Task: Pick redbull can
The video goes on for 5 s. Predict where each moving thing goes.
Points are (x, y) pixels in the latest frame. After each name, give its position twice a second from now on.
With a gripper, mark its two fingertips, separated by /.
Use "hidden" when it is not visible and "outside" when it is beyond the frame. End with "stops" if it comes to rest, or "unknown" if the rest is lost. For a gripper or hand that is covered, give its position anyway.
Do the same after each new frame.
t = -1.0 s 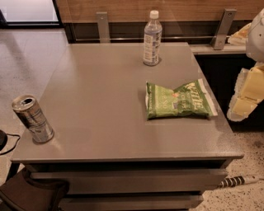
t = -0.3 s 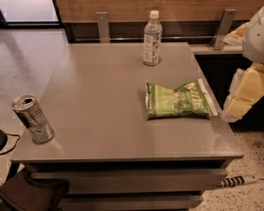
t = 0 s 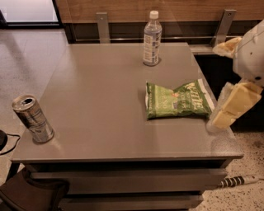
silver Red Bull can: (33, 119) (33, 119) (33, 119) (33, 119) (33, 119) (33, 119) (33, 119) (33, 119) (33, 119) (32, 120) (28, 123)
robot gripper: (211, 130)/(214, 50) (184, 131)/(190, 59) (160, 130)/(167, 62) (149, 128)/(156, 64) (132, 130)/(139, 66) (98, 134)/(112, 71) (70, 137)/(91, 74) (45, 145)/(69, 80) (24, 152)/(50, 86) (11, 147)/(33, 95) (10, 131)/(26, 105)

